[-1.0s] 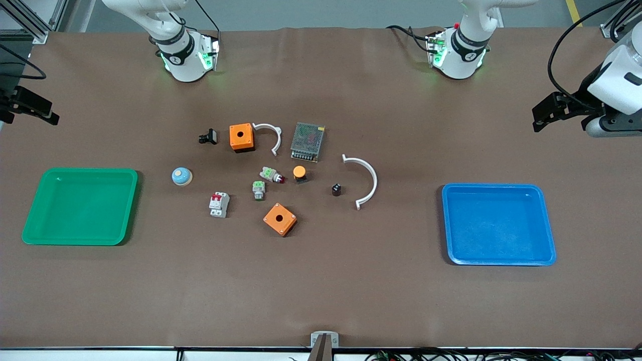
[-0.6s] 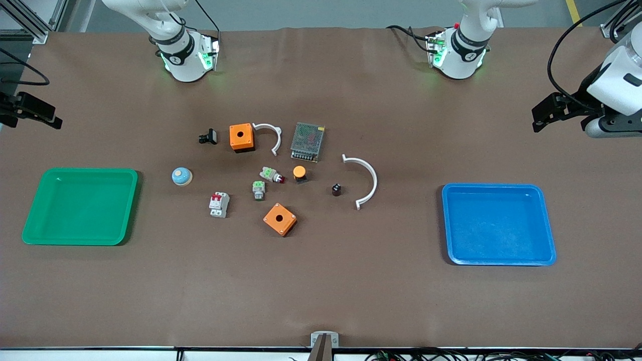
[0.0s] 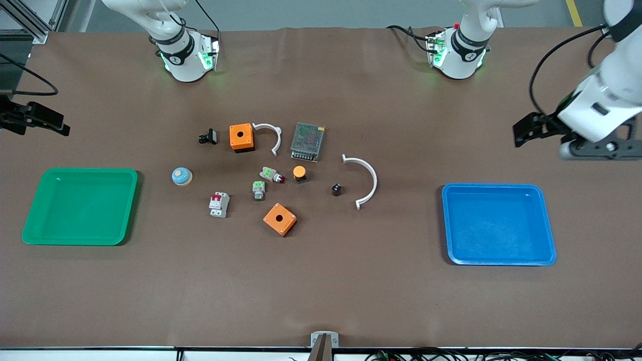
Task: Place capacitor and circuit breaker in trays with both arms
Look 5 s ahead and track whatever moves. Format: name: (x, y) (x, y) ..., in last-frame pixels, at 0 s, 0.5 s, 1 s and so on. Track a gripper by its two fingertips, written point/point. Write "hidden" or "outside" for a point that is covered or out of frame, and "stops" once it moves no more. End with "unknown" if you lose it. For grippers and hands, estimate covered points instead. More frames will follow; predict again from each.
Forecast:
white and red circuit breaker: (219, 205) (219, 205) (219, 205) (219, 205) (219, 205) (219, 205) (219, 205) (219, 205) (219, 205) (193, 207) (136, 209)
small black capacitor: (337, 190) (337, 190) (337, 190) hidden hidden hidden hidden hidden hidden (411, 220) (489, 223)
robot's left gripper: (517, 144)/(560, 144) (434, 175)/(470, 171) (364, 191)/(393, 181) (329, 196)/(351, 183) (325, 194)/(342, 184) (325, 192)/(340, 183) (328, 192)/(340, 185) (330, 191)/(338, 186) (343, 209)/(351, 203) (420, 225)/(431, 219) (490, 226)/(501, 221)
robot's right gripper: (27, 131)/(68, 132) (71, 148)/(109, 145) (108, 162)/(142, 158) (144, 181)/(175, 176) (186, 197)/(214, 195) (194, 209)/(221, 207) (203, 205)/(229, 205) (208, 203)/(228, 203) (215, 203)/(225, 203) (184, 205)/(196, 206) (128, 209)/(139, 208)

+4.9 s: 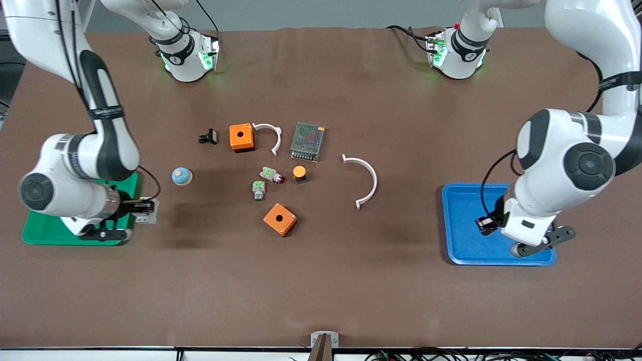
white and red circuit breaker: (146, 211) (92, 205) (83, 205) stops
small black capacitor: (483, 225) (510, 214) (511, 214) (529, 217) (522, 220) stops
robot's left gripper: (482, 228)/(493, 223) (511, 215)/(522, 211) (508, 215)/(518, 213) (527, 218)/(537, 217) (520, 220)/(529, 219) (523, 230)/(551, 228) (551, 224)/(587, 222) (565, 191)/(608, 191) (553, 161)/(598, 163) (530, 130)/(572, 130) (537, 122)/(581, 121)
robot's right gripper: (140, 209)/(152, 209) (80, 202)/(92, 202) (75, 203)/(87, 204) (77, 204)/(88, 205) (79, 204)/(90, 204) (69, 201)/(93, 200) (65, 187)/(94, 189) (84, 170)/(115, 172) (71, 155)/(105, 156) (45, 141)/(82, 142) (6, 135)/(49, 137)

